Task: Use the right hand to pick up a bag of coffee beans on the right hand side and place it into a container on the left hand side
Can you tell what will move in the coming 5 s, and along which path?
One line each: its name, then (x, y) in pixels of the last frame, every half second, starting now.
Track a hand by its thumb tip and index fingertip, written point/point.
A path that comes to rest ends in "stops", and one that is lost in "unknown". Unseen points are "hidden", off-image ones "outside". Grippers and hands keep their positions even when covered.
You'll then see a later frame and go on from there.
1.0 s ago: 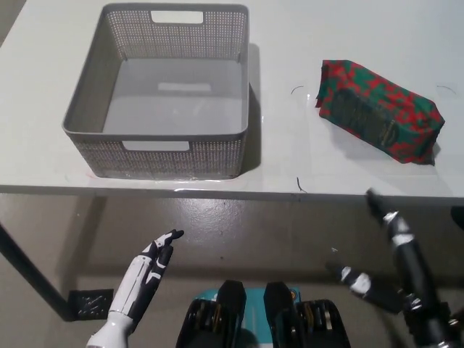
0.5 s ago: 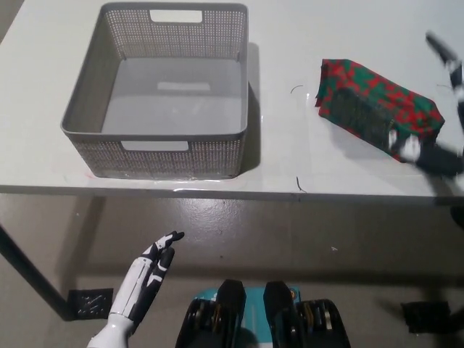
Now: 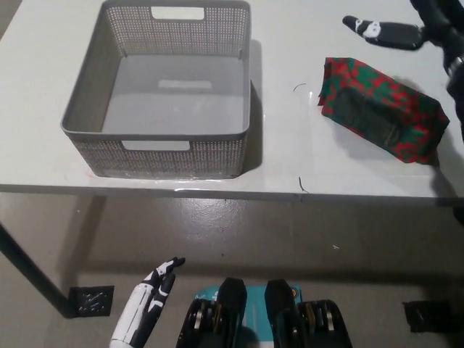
red and green coffee bag: (382, 110) (382, 110) (382, 110) (382, 110) (382, 112) (382, 113) (380, 108) (387, 76) hidden (210, 1) (186, 9)
left hand: (173, 275)/(183, 260) (173, 274)/(185, 259) (174, 275)/(186, 257) (173, 275)/(185, 257) (173, 276)/(184, 259) (173, 275)/(184, 258) (174, 275)/(185, 259) (175, 277)/(185, 259) (178, 282)/(187, 264) (184, 283)/(192, 265) (188, 281)/(196, 260)
right hand: (344, 20)/(395, 0) (360, 36)/(384, 5) (367, 70)/(382, 31) (363, 77)/(374, 40) (354, 125)/(372, 84) (356, 135)/(374, 94) (367, 121)/(379, 80) (375, 87)/(395, 43) outside outside outside

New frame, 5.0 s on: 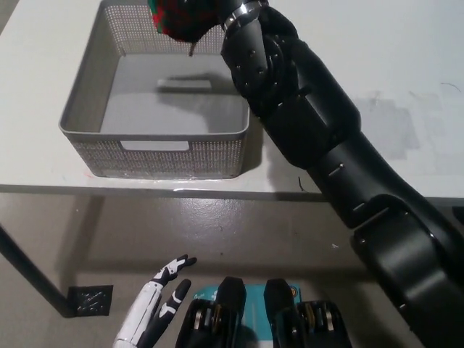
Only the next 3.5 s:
red and green coffee bag: (186, 9) (155, 112) stops
left hand: (188, 281)/(196, 260) (191, 276)/(199, 254) (192, 277)/(199, 254) (193, 275)/(198, 253) (190, 274)/(197, 252) (185, 273)/(193, 252) (181, 270)/(189, 250) (181, 268)/(188, 249)
right hand: outside (139, 1)/(178, 0) (210, 21)/(266, 0) (289, 112)/(344, 33) (325, 262)/(363, 182) (318, 303)/(351, 242) (313, 299)/(344, 236) (312, 299)/(342, 236)

